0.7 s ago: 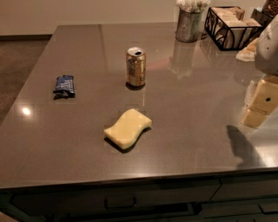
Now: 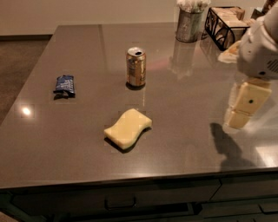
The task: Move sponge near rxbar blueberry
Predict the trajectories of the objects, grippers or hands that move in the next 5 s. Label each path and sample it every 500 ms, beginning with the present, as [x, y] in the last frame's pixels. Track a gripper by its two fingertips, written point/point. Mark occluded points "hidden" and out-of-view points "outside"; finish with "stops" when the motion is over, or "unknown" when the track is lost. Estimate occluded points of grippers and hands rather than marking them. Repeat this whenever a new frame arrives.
yellow sponge: [128, 129] [128, 129] [128, 129] [128, 129] [128, 129] [125, 128] [112, 122] [95, 114] [78, 106] [77, 98] [81, 92]
robot gripper: [229, 132]/[230, 104] [198, 141]/[197, 111] [166, 150]/[163, 118] [150, 154]/[145, 121] [139, 153]/[132, 121] [134, 144]/[130, 123] [120, 136]/[118, 118] [101, 126]/[100, 109] [83, 117]/[82, 100] [81, 109]/[81, 93] [84, 103]/[84, 87]

